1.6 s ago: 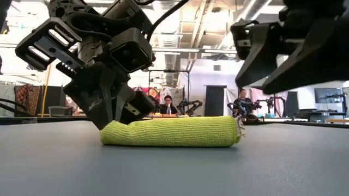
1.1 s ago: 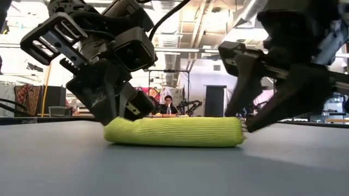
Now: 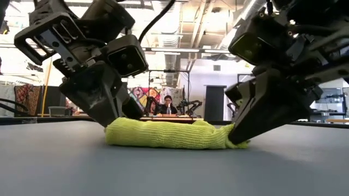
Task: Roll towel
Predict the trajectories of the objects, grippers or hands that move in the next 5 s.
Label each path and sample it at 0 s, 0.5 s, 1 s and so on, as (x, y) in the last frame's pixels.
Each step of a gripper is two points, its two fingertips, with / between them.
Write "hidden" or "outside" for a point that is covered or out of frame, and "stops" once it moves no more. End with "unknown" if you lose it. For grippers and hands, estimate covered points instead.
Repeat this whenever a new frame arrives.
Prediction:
yellow-green towel: (176, 134) (181, 127) (181, 124) (182, 120) (180, 121) (178, 125) (178, 127) (177, 127) (176, 127) (180, 131) (185, 132)
left gripper: (113, 131)/(121, 127) (128, 115)/(131, 114) (128, 107)/(131, 108) (126, 102)/(128, 105) (127, 103)/(128, 106) (121, 102)/(122, 106) (108, 120)/(112, 120) (122, 111)/(125, 110) (136, 103)/(138, 101) (134, 130)/(140, 126) (138, 130)/(143, 127)
right gripper: (232, 143)/(231, 134) (239, 139)/(239, 134) (237, 133)/(239, 130) (236, 119)/(239, 120) (226, 112)/(230, 114) (225, 117)/(229, 118) (224, 122)/(228, 122) (221, 121)/(226, 122) (219, 121)/(224, 121) (221, 122)/(225, 122) (230, 123)/(234, 123)

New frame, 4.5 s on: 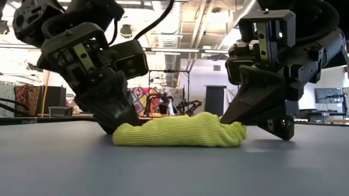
yellow-green towel: (180, 131) (185, 132) (189, 132) (191, 132) (191, 132) (192, 132) (193, 133) (194, 130) stops
left gripper: (134, 130)/(140, 126) (138, 130)/(143, 127) (140, 131)/(146, 127) (141, 130)/(146, 126) (142, 128)/(147, 125) (143, 127)/(148, 124) (141, 128)/(147, 123) (143, 115)/(148, 110) (134, 100)/(148, 97) (127, 106)/(151, 100) (134, 129)/(157, 117)
right gripper: (221, 122)/(225, 122) (230, 123)/(234, 123) (253, 130)/(256, 128) (275, 123)/(274, 116) (264, 103)/(252, 97) (260, 118)/(232, 113) (259, 138)/(240, 128) (252, 142)/(243, 131) (248, 140)/(242, 131) stops

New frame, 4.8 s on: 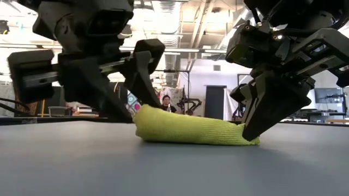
yellow-green towel: (193, 128) (196, 132) (191, 132) (185, 131) (179, 128) (173, 124) (172, 124) (172, 124) (170, 128) (167, 129) (164, 129)
left gripper: (131, 122)/(158, 110) (140, 140)/(154, 128) (137, 138)/(151, 128) (131, 132)/(148, 125) (124, 114)/(138, 111) (115, 88)/(124, 90) (145, 80)/(153, 79) (152, 97)/(157, 95) (142, 116)/(147, 113) (132, 122)/(138, 119) (121, 126)/(128, 122)
right gripper: (246, 140)/(241, 131) (246, 139)/(241, 131) (241, 135)/(237, 128) (235, 129)/(233, 124) (230, 128)/(230, 124) (225, 131)/(226, 126) (223, 131)/(225, 127) (223, 131)/(225, 127) (219, 129)/(220, 126) (212, 126)/(215, 123) (210, 123)/(214, 122)

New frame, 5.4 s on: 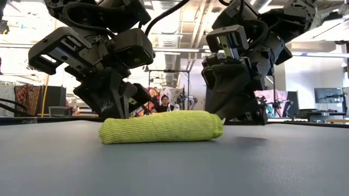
left gripper: (120, 126)/(128, 122) (120, 126)/(128, 122) (122, 125)/(129, 122) (125, 123)/(131, 120) (125, 123)/(131, 120) (124, 113)/(130, 111) (122, 109)/(128, 107) (121, 107)/(127, 105) (119, 107)/(126, 105) (112, 113)/(122, 110) (110, 122)/(119, 116)
right gripper: (209, 120)/(213, 120) (218, 111)/(223, 117) (214, 104)/(214, 108) (203, 99)/(193, 95) (206, 126)/(197, 118) (202, 137)/(198, 126) (201, 136)/(198, 126) (200, 133)/(198, 125) (199, 131)/(198, 125) (197, 129)/(198, 124) (199, 126)/(202, 123)

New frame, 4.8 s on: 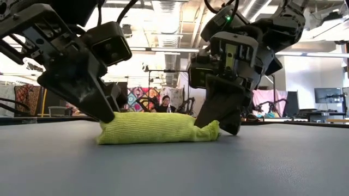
left gripper: (110, 122)/(119, 115) (110, 121)/(118, 117) (93, 143)/(100, 134) (128, 63)/(136, 67) (135, 79)/(142, 81) (143, 95)/(148, 94) (143, 109)/(148, 106) (132, 120)/(138, 115) (121, 129)/(128, 122) (113, 131)/(119, 124) (106, 132)/(112, 125)
right gripper: (196, 128)/(199, 124) (202, 123)/(206, 121) (206, 127)/(210, 124) (206, 127)/(210, 124) (206, 127)/(210, 124) (206, 127)/(210, 124) (205, 126)/(209, 123) (203, 125)/(207, 123) (202, 124)/(207, 121) (205, 119)/(211, 119) (198, 114)/(204, 115)

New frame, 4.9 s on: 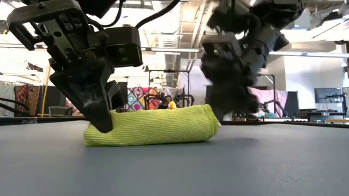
left gripper: (106, 132)/(112, 125) (105, 132)/(112, 125) (104, 132)/(111, 125) (107, 131)/(112, 123) (110, 129)/(113, 122) (112, 128)/(114, 121) (113, 126)/(114, 120) (112, 124)/(114, 119) (110, 123)/(114, 119) (80, 124)/(87, 121) (102, 113)/(108, 110)
right gripper: (208, 116)/(215, 117) (182, 110)/(187, 111) (191, 112)/(196, 113) (193, 104)/(195, 102) (195, 96)/(194, 91) (194, 101)/(190, 95) (189, 121)/(186, 115) (187, 128)/(188, 121) stops

